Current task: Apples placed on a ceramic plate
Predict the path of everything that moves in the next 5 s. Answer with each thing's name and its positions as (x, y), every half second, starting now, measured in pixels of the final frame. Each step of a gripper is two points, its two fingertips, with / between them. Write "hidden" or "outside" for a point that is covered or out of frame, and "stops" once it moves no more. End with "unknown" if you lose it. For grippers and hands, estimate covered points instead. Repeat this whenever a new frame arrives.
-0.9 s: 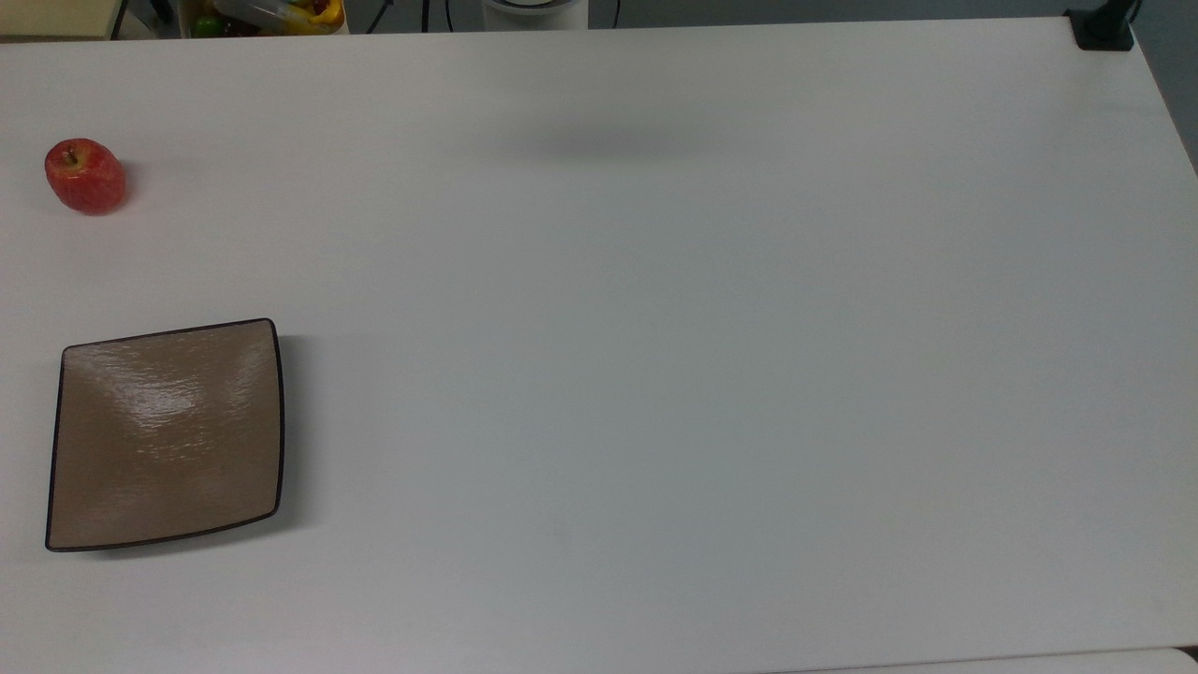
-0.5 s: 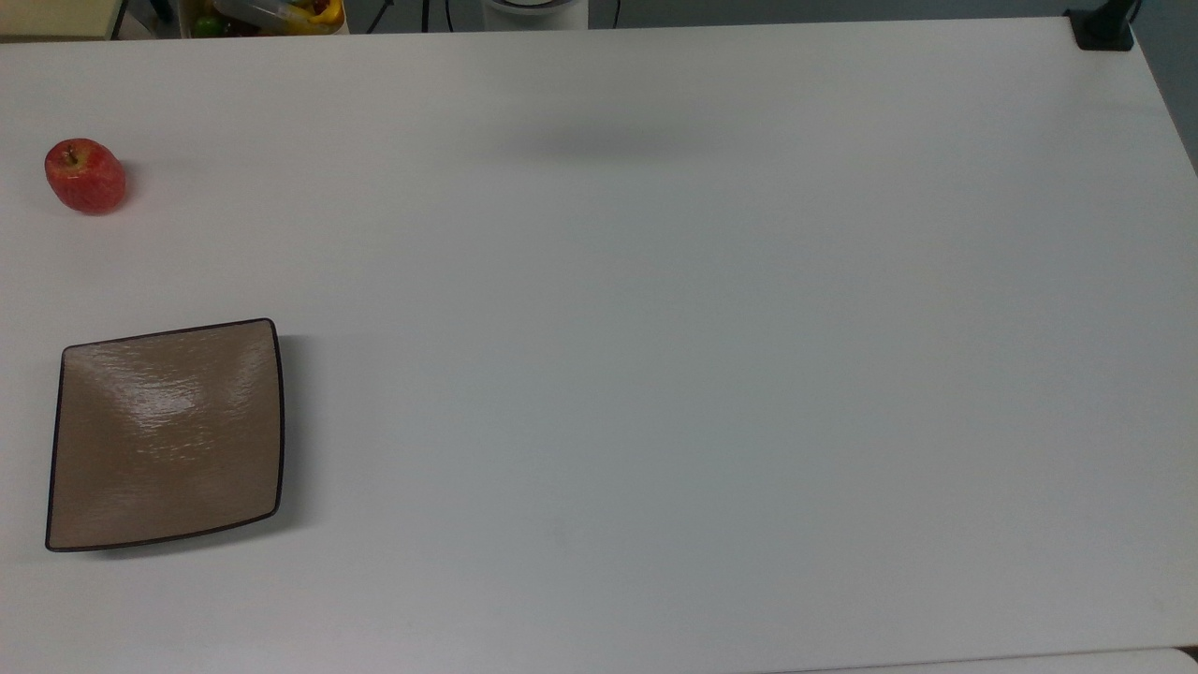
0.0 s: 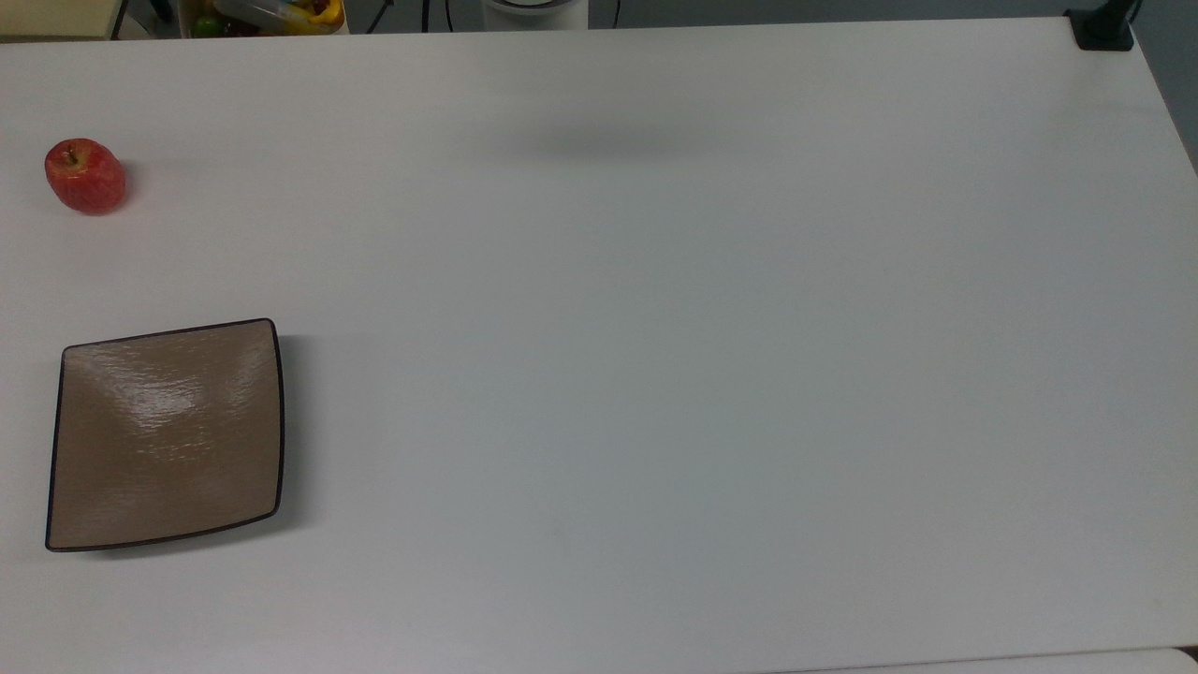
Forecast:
red apple: (86, 176) (86, 176) (86, 176) (86, 176) (86, 176) (86, 176) (86, 176) (87, 176) (90, 175) (91, 172) (92, 152)
gripper: (395, 0)/outside (393, 13)/outside (351, 16)/outside outside (70, 27)/(174, 19) (51, 104)/(145, 95) (42, 152)/(132, 144) (39, 172)/(126, 165) (57, 192)/(141, 183) (67, 191)/(133, 182) (63, 169)/(131, 160)

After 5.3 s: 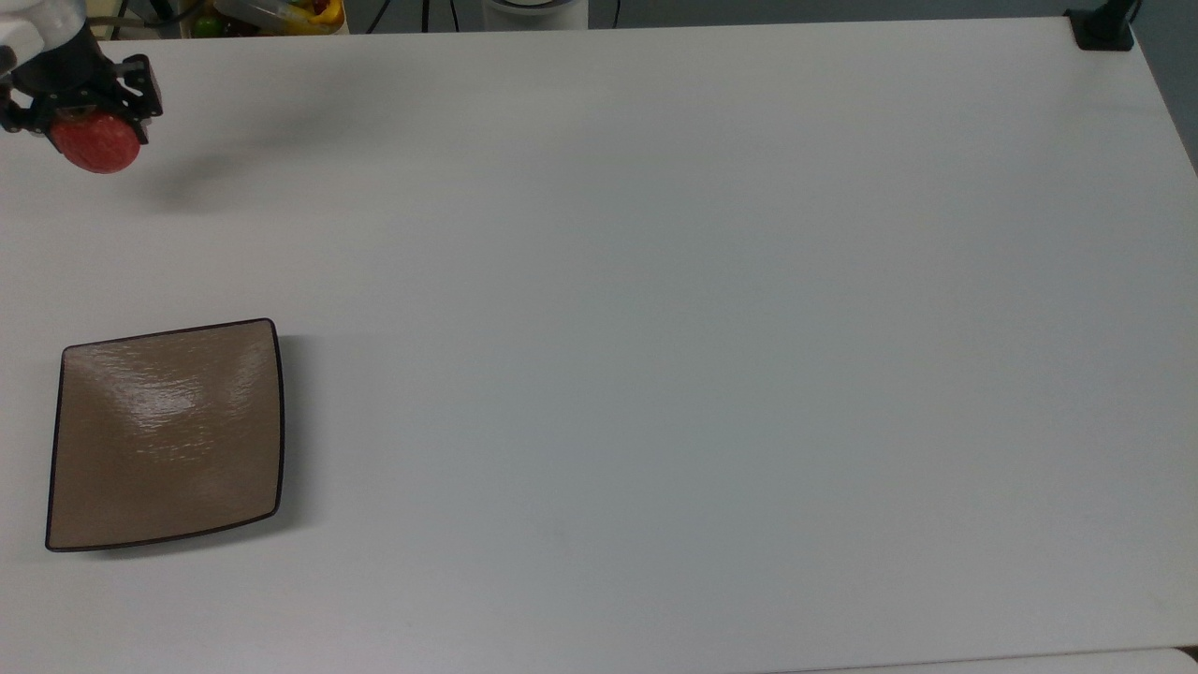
red apple: (95, 133) (118, 148) (132, 190) (137, 326) (165, 404) (174, 420) (173, 433) stops
gripper: (71, 150)/(144, 142) (95, 133)/(171, 127) (103, 200)/(185, 196) (104, 341)/(186, 343) (134, 418)/(212, 420) (140, 424)/(218, 430) (130, 420)/(224, 428) (62, 378)/(172, 393) (76, 148)/(186, 168) outside outside

